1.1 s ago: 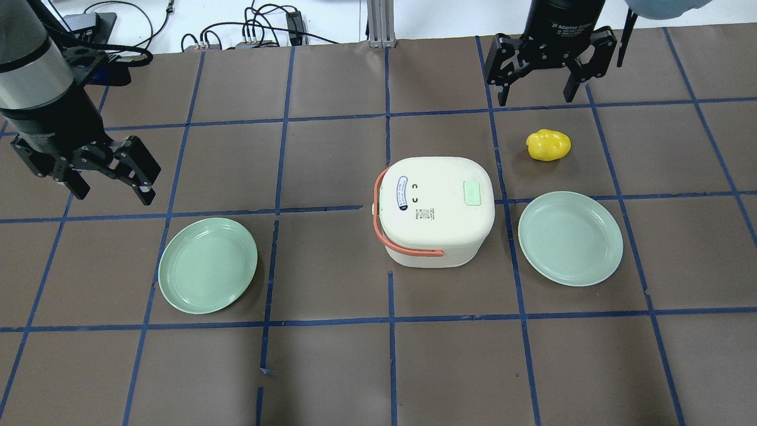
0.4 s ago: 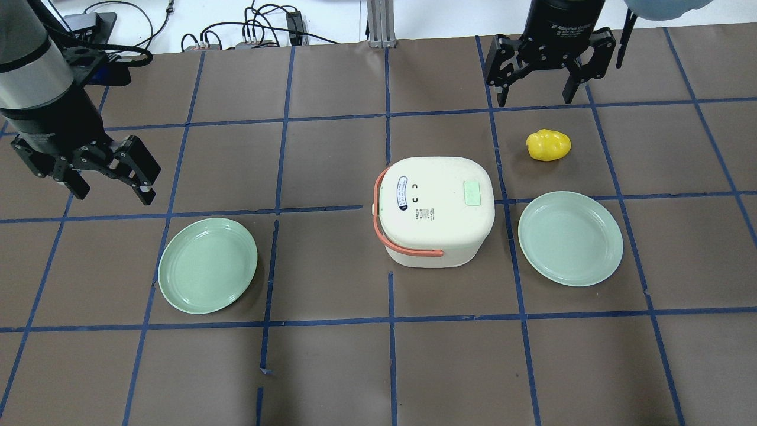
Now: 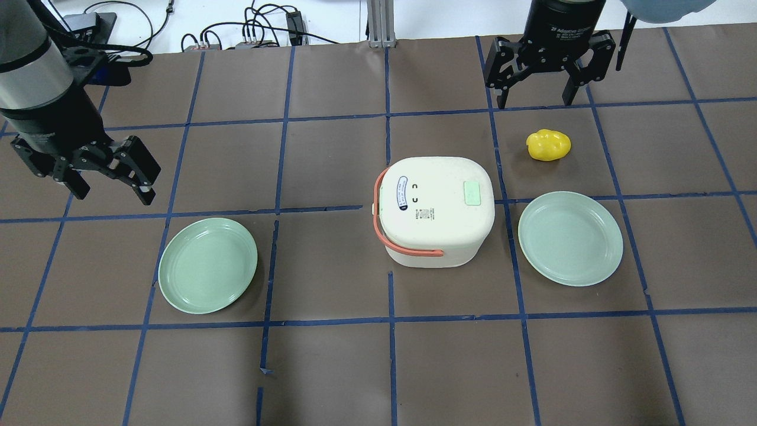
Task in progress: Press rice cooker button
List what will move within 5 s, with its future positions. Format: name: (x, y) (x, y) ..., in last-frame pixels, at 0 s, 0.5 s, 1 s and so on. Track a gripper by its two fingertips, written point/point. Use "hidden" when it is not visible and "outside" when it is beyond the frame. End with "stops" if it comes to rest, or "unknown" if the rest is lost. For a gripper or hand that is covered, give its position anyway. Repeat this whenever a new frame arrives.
white rice cooker lid: (436, 199) (436, 199) (436, 199) (436, 199) (436, 199) (436, 199) (436, 199) (436, 199) (434, 195) (424, 183) (403, 175)
robot's right gripper: (503, 104)/(564, 102) (502, 108)/(563, 105) (498, 135)/(556, 133) (477, 148)/(508, 149) (470, 161)/(475, 162) (465, 175)/(470, 176) (466, 174)/(470, 175) (468, 183)/(471, 184) (468, 187)/(471, 188) (478, 161)/(496, 162) (519, 111)/(580, 108)

